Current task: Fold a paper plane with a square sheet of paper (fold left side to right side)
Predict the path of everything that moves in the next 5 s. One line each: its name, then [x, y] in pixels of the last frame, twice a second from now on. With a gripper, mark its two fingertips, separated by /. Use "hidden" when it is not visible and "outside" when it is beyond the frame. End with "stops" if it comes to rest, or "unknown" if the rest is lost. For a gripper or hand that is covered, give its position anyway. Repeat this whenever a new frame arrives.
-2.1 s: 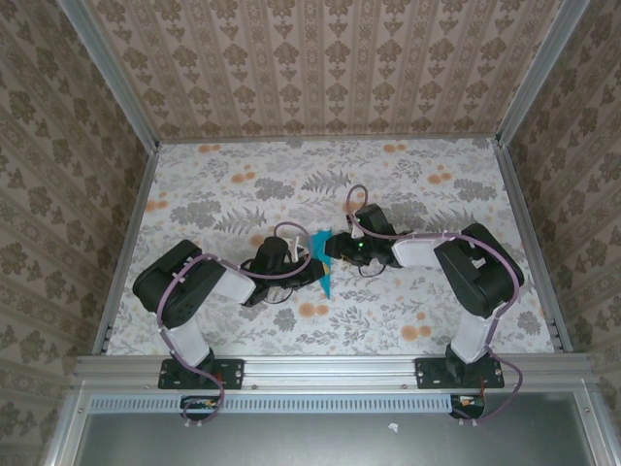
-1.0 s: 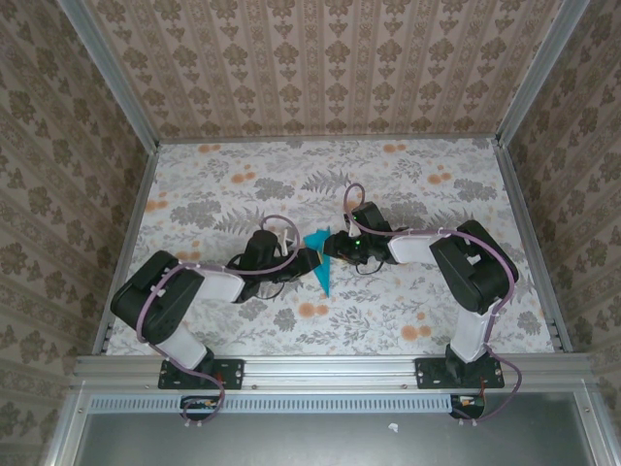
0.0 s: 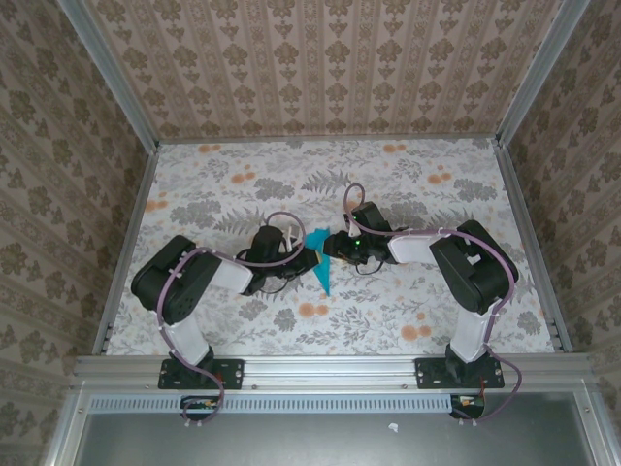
robot's left gripper: [319, 260]/[319, 260] [315, 260]/[315, 260] [313, 263]/[313, 263] [313, 265]/[313, 265] [313, 265]/[313, 265] [314, 265]/[314, 265] [314, 265]/[314, 265] [314, 265]/[314, 265] [314, 265]/[314, 265] [306, 265]/[311, 262] [321, 273]/[323, 272]
robot's right gripper: [324, 252]/[334, 256] [323, 251]/[335, 255] [324, 245]/[337, 248] [324, 246]/[335, 249] [310, 246]/[317, 248] [309, 245]/[316, 247] [309, 246]/[316, 248] [310, 247]/[317, 249] stops

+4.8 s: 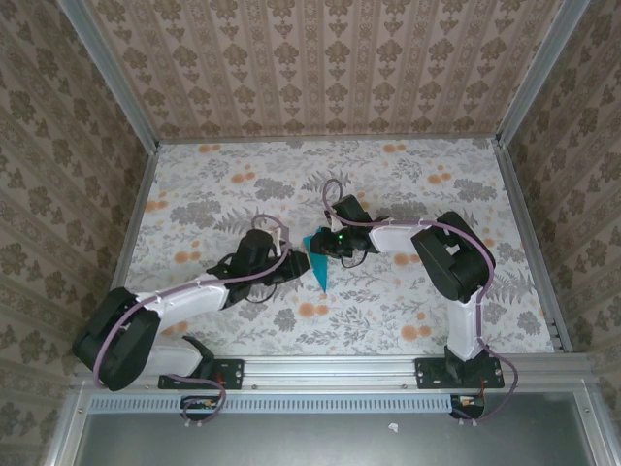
robot's left gripper: [307, 264]/[309, 263] [327, 273]/[329, 272] [327, 280]/[329, 279] stops
robot's right gripper: [312, 251]/[319, 252] [312, 251]/[319, 252] [312, 251]/[319, 252] [312, 251]/[319, 253] [313, 249]/[319, 250] [326, 229]/[330, 230] [320, 257]/[321, 257] [315, 250]/[316, 251] [312, 243]/[313, 243] [313, 218]/[314, 219] [330, 216]/[331, 217]

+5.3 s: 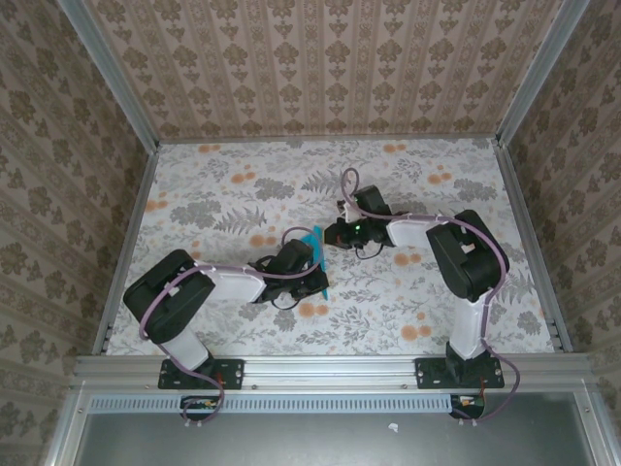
robot's left gripper: [325, 284]/[326, 284] [325, 285]/[325, 285] [323, 284]/[325, 284] [329, 287]/[330, 286] [326, 291]/[328, 290] [326, 294]/[328, 294] [323, 302]/[324, 302] [318, 299]/[319, 299] [313, 277]/[313, 276] [327, 284]/[327, 284] [328, 291]/[328, 291]
robot's right gripper: [323, 241]/[324, 241] [316, 252]/[316, 253] stops

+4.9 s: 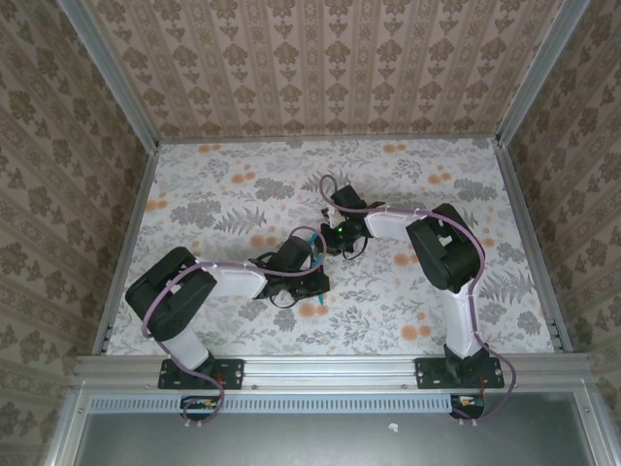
teal paper plane: [312, 263] [311, 264] [311, 264] [313, 260] [315, 259] [316, 258] [329, 249] [342, 255] stops
robot's left gripper: [328, 289]/[328, 289] [326, 297]/[326, 297] [324, 304]/[324, 304] [317, 293]/[317, 293] [270, 252]/[274, 249] [265, 256]/[272, 252] [263, 258]/[271, 254] [260, 253]/[272, 247] stops
robot's right gripper: [316, 253]/[316, 253] [316, 254]/[316, 254] [316, 254]/[316, 254] [317, 246]/[319, 247] [324, 230]/[341, 231] [325, 266]/[330, 266] [345, 260]/[345, 260] [359, 255]/[375, 255] [340, 275]/[364, 268] [333, 274]/[353, 267] [346, 271]/[346, 271]

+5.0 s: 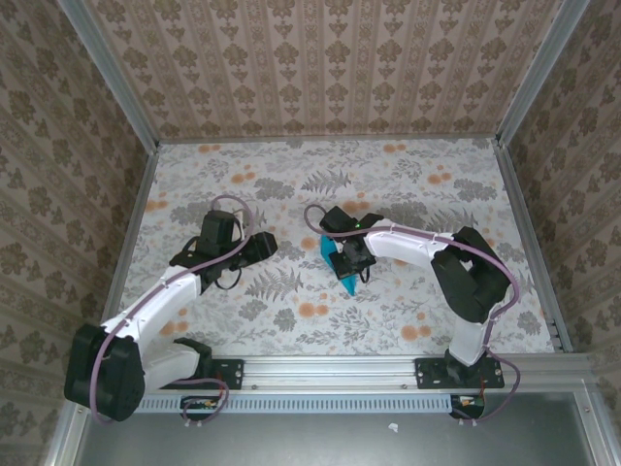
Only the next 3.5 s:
teal paper plane: [342, 255] [348, 202] stops
robot's left gripper: [259, 250]/[274, 244] [279, 222]/[299, 223] [277, 212]/[302, 216] [272, 211]/[302, 216] [208, 223]/[241, 217] [177, 245]/[211, 237] [192, 228]/[225, 228] [191, 218]/[224, 219]
robot's right gripper: [346, 271]/[346, 271] [353, 214]/[353, 214] [354, 210]/[354, 210] [350, 212]/[365, 210] [386, 217]/[423, 215] [424, 223]/[460, 229] [417, 215]/[451, 216] [417, 216]/[450, 216]

